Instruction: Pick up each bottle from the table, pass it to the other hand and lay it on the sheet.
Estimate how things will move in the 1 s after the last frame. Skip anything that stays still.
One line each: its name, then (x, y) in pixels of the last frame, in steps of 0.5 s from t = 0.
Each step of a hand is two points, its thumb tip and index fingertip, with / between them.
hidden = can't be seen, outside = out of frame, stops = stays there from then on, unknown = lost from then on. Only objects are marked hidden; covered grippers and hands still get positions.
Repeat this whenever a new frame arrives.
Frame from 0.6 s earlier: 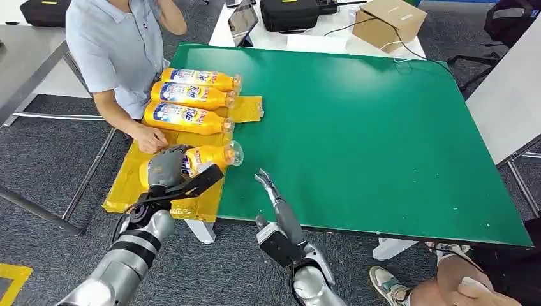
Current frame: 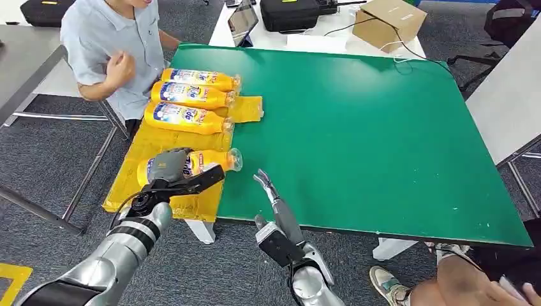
left robot hand: (200, 178)/(192, 150) (211, 180)/(207, 147) (234, 178)/(221, 130)
right robot hand: (258, 217)/(254, 176) (256, 219)/(253, 178) (265, 220)/(265, 180)
human hand on the left: (121, 52)/(129, 56) (166, 28)/(173, 30) (194, 3)/(199, 8)

